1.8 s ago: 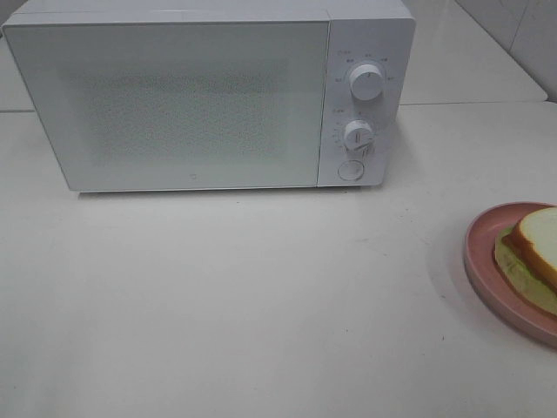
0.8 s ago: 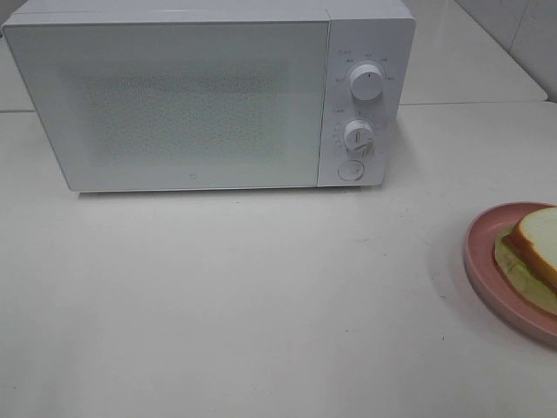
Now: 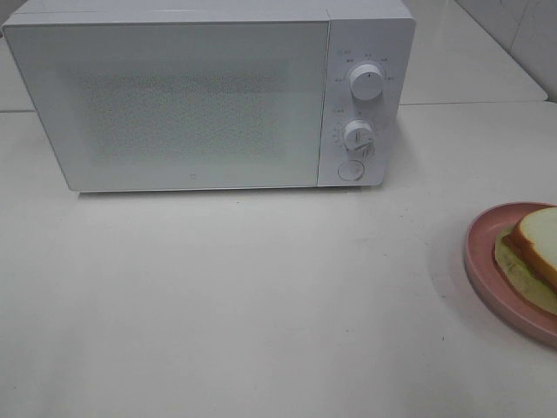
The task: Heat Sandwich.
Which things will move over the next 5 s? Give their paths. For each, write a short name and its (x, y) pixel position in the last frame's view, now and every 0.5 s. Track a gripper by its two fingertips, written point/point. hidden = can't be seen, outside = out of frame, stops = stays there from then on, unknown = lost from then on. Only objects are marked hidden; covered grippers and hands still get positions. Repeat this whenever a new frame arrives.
black robot gripper: outside outside (517, 124)/(523, 121) (462, 155)/(468, 152) (413, 184)/(419, 182) (391, 199)/(397, 198) (395, 196)/(400, 198) (397, 198)/(400, 204) (392, 205)/(394, 211) (380, 200)/(381, 206) (362, 182)/(362, 188)

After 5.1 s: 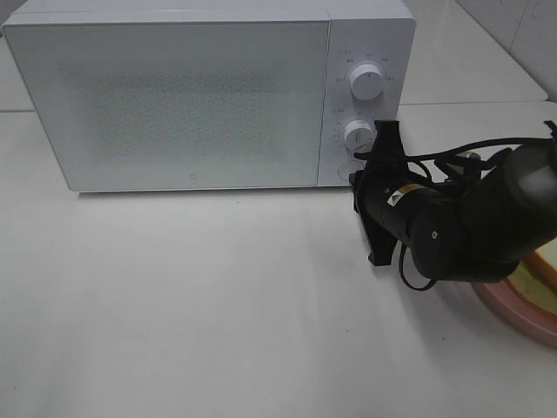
white microwave door: (180, 105) (180, 105) (180, 105) (179, 110) (163, 136) (134, 174) (122, 182) (110, 190) stops
black robot gripper: (359, 179)/(360, 185) (353, 169)/(354, 174) (349, 167)/(350, 172) (349, 167)/(350, 172) (349, 166)/(350, 172) (351, 165)/(352, 170) (358, 160)/(359, 165) (364, 156)/(366, 161) (377, 168)/(380, 173) (391, 177)/(395, 181) (422, 205)/(436, 204)

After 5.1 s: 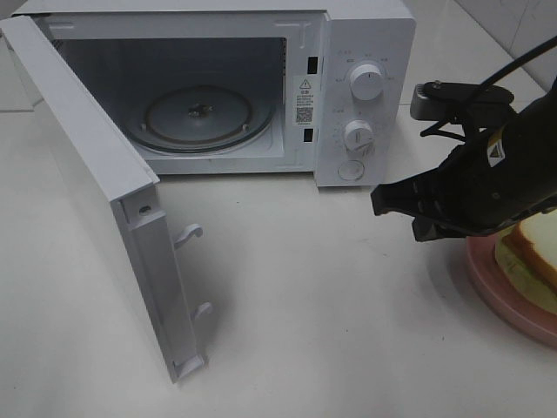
pink plate: (554, 274) (554, 274) (554, 274) (554, 274) (554, 274) (554, 275) (554, 276) (555, 273) (555, 269) (555, 260) (555, 251)
black robot gripper: (431, 213)/(447, 210) (460, 270)/(499, 248) (453, 290)/(513, 257) (457, 294)/(518, 264) (451, 313)/(515, 277) (459, 322)/(513, 289) (487, 308)/(501, 293) (492, 303)/(507, 290) (511, 300)/(524, 287) (518, 298)/(531, 284) (522, 295)/(535, 280)

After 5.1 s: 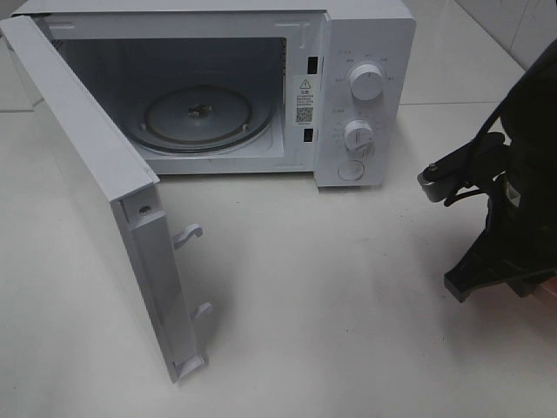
pink plate: (555, 250) (554, 246) (522, 244) (489, 239) (449, 230) (393, 217) (344, 213) (316, 212) (304, 206) (290, 203) (261, 193)
white bread sandwich: hidden hidden hidden (490, 218) (448, 210) (390, 198) (340, 194) (309, 192) (296, 187) (282, 185) (256, 175)
black robot gripper: (523, 294)/(535, 280) (505, 299)/(515, 282) (490, 304)/(498, 285) (474, 303)/(480, 284) (449, 293)/(454, 275) (418, 278)/(422, 260) (391, 268)/(395, 251) (374, 260)/(380, 243) (368, 246)/(375, 230) (359, 238)/(366, 222) (329, 225)/(336, 209)

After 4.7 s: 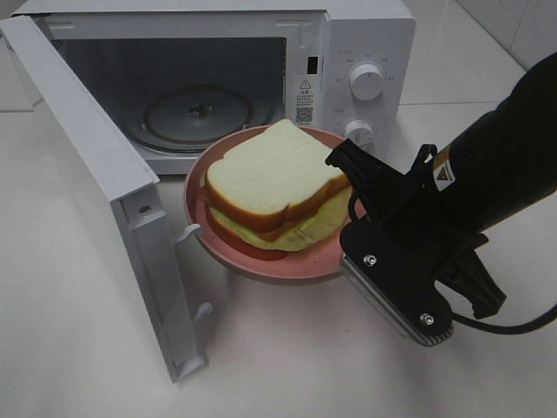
pink plate: (282, 203) (246, 186) (213, 169) (189, 155) (176, 137) (173, 126) (176, 121) (178, 117) stops
white bread sandwich: (275, 185) (243, 169) (209, 152) (184, 139) (173, 122) (172, 112) (175, 110) (178, 107) stops
black robot gripper: (354, 237)/(361, 221) (311, 217)/(318, 202) (269, 196)/(275, 182) (237, 177)/(243, 164) (218, 155)/(224, 143) (211, 145)/(219, 131) (210, 142)/(221, 127) (208, 139)/(223, 123) (224, 157)/(229, 110) (240, 174)/(235, 98) (260, 192)/(249, 90)

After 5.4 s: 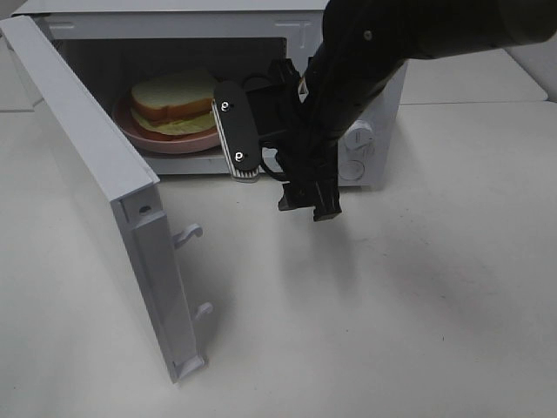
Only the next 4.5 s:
black robot gripper: (285, 206)/(277, 92) (326, 229)/(342, 102) (386, 249)/(423, 135) (434, 265)/(488, 161) outside outside outside outside outside outside

